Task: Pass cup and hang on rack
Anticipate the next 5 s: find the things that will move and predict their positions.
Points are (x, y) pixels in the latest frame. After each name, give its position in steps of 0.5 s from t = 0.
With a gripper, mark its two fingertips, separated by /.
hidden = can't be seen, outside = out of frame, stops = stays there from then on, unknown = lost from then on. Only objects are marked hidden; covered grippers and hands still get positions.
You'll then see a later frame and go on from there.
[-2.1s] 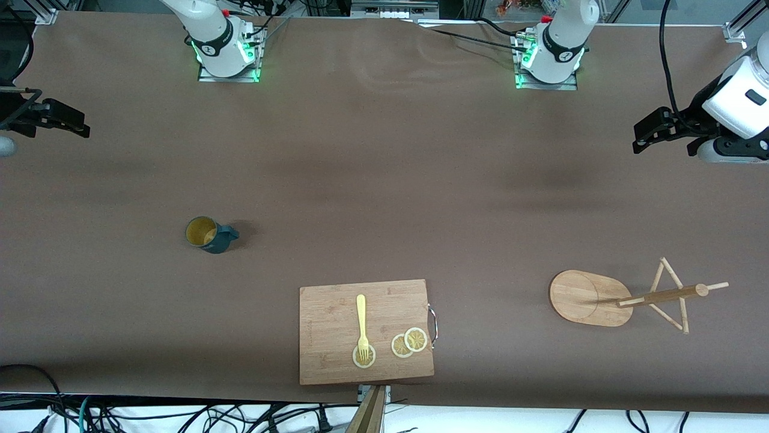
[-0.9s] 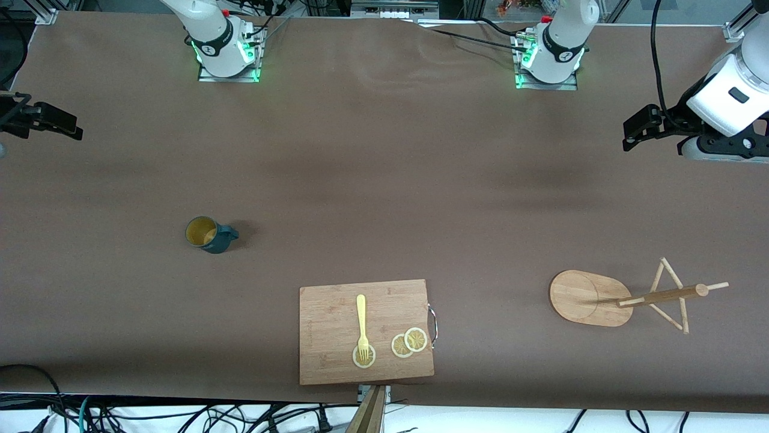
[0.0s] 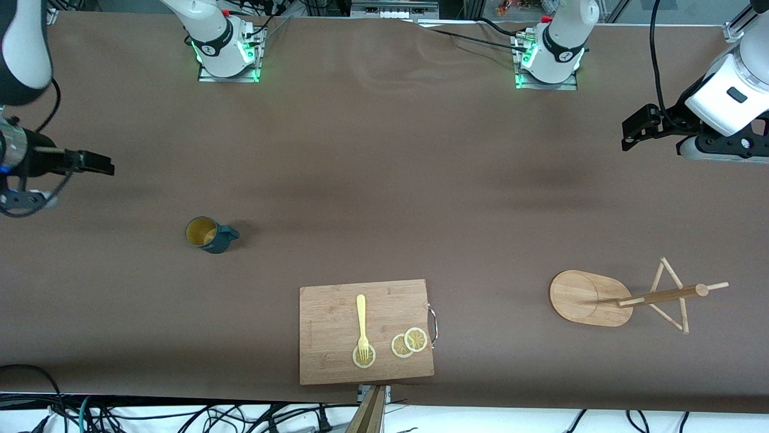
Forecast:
teal mug with yellow interior: (210, 235) (210, 235) (210, 235) (210, 235) (210, 235) (218, 238) (241, 243) (322, 240) (394, 224) (429, 198) (447, 185)
robot's right gripper: (66, 170)/(110, 170) (114, 211)/(152, 210) (149, 225)/(184, 226) (167, 228)/(199, 229) (178, 227)/(200, 228) (194, 229)/(195, 229) (216, 243)/(218, 244) (307, 236)/(309, 236) (378, 219)/(380, 220) (416, 187)/(417, 188) (433, 177)/(434, 177)

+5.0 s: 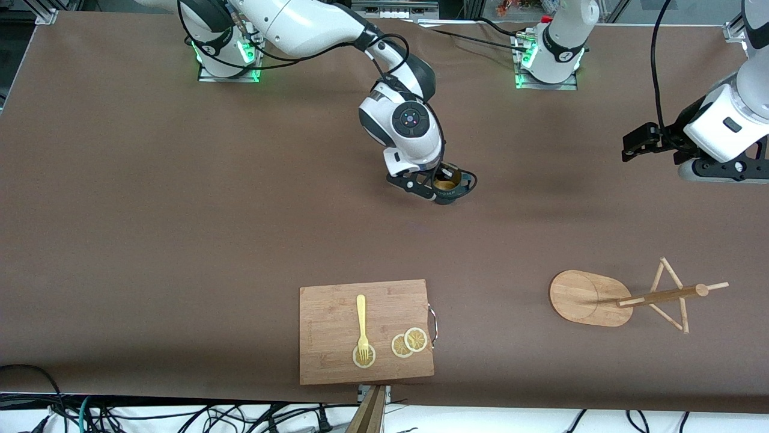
teal mug with yellow interior: (447, 185) (447, 186) (447, 186) (447, 186) (447, 186) (447, 186) (447, 186) (447, 186) (447, 186) (447, 188) (472, 199)
robot's left gripper: (625, 156)/(672, 158) (610, 161)/(654, 164) (606, 160)/(646, 169) (624, 147)/(643, 172) (600, 150)/(606, 182) (525, 174)/(529, 207) (481, 181)/(485, 212) (464, 179)/(469, 209) (460, 175)/(464, 202) (456, 184)/(457, 191) (479, 195)/(481, 202)
robot's right gripper: (433, 177)/(434, 177) (426, 174)/(442, 181) (397, 179)/(430, 190) (324, 208)/(362, 209) (244, 238)/(284, 232) (126, 235)/(168, 228) (59, 185)/(110, 182) (10, 154)/(67, 154) (21, 151)/(74, 152) stops

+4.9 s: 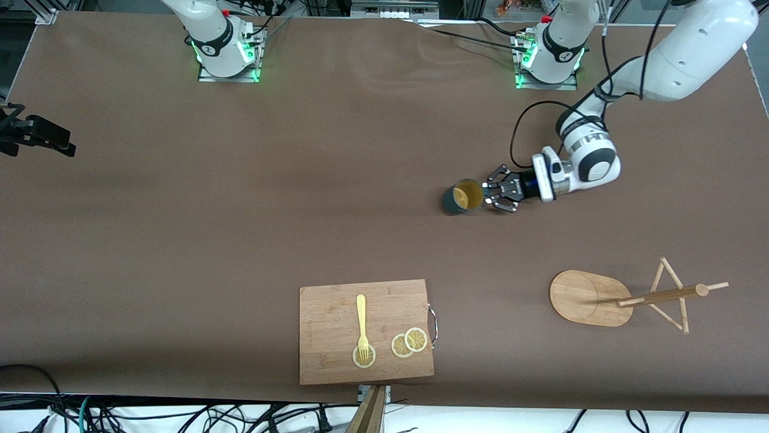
teal mug with yellow interior: (464, 197) (525, 205) (570, 205) (603, 205) (626, 216) (645, 239) (655, 256) (660, 269) stops
robot's left gripper: (473, 193)/(474, 200) (536, 199)/(538, 205) (574, 192)/(574, 199) (612, 190)/(609, 195) (641, 199)/(637, 201) (663, 221)/(658, 221) (674, 245)/(668, 243) (677, 254)/(670, 252) (677, 255)/(671, 253) (699, 259)/(674, 250) (694, 245)/(679, 237)

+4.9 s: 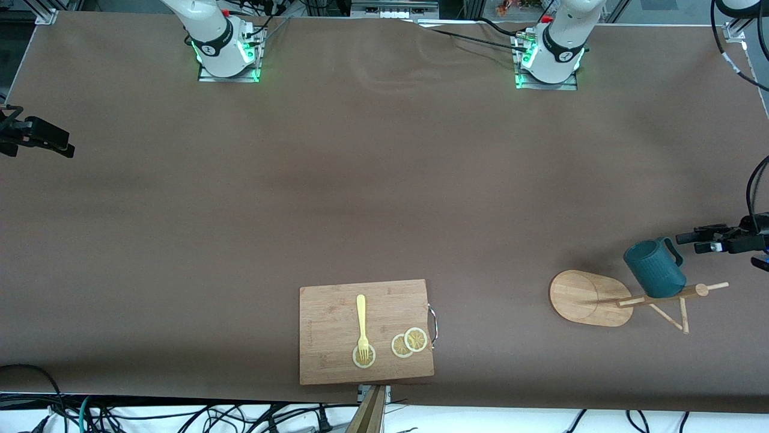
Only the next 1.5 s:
robot's left gripper: (694, 248)/(676, 239) (686, 223)/(702, 222) (636, 206)/(676, 214) (586, 196)/(630, 207)

